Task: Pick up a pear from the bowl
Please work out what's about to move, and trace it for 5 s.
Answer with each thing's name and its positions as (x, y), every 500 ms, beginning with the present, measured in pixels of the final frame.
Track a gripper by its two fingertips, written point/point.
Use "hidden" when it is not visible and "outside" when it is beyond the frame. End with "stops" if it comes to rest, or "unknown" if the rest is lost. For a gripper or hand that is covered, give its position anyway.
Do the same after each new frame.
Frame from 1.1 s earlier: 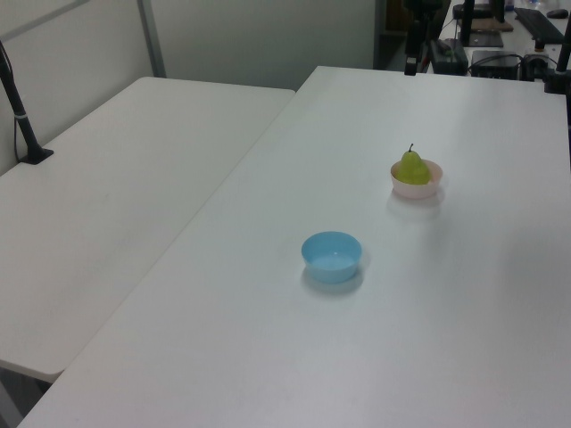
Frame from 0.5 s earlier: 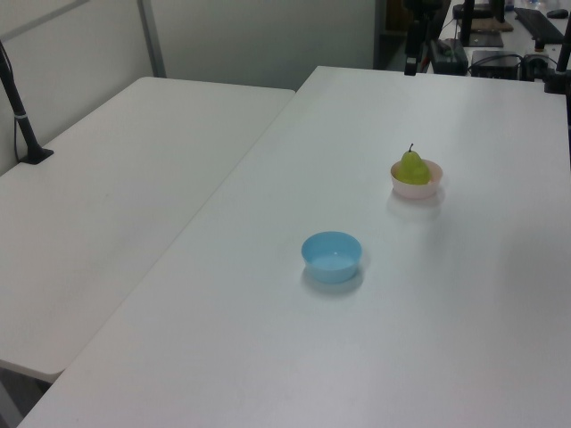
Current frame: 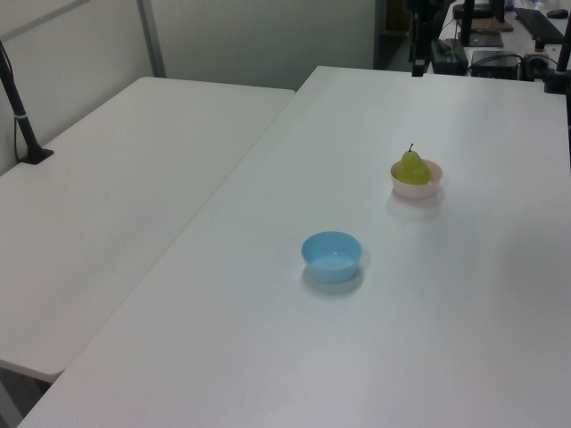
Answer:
green pear: (412, 171) (412, 171) (412, 171) (412, 171) (412, 171) (411, 171) (410, 170) (410, 164) (410, 125) (407, 88) (406, 73)
gripper: (414, 63)/(417, 78) (422, 92)/(427, 108) (418, 129)/(422, 147) (414, 145)/(418, 163) (413, 156)/(416, 171) (414, 161)/(416, 172) (414, 161)/(416, 171) (412, 152)/(415, 163) (414, 111)/(417, 121) (411, 78)/(413, 87) (410, 63)/(412, 71)

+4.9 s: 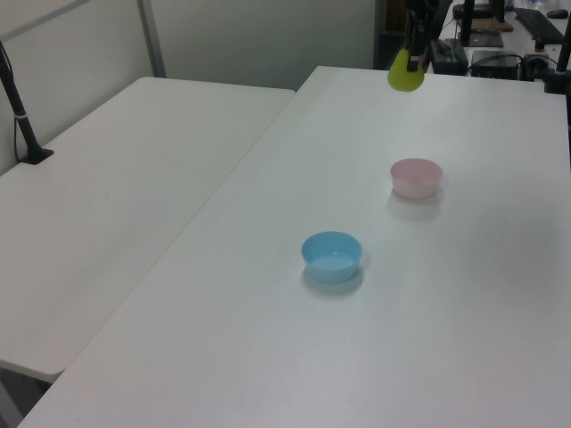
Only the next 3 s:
green pear: (406, 72) (408, 83) (411, 103) (411, 113) stops
gripper: (409, 62)/(411, 71) (412, 75)/(413, 83) (415, 94)/(415, 102) (415, 107)/(414, 115) (414, 103)/(413, 113) (423, 43)/(421, 57) (444, 21)/(441, 32)

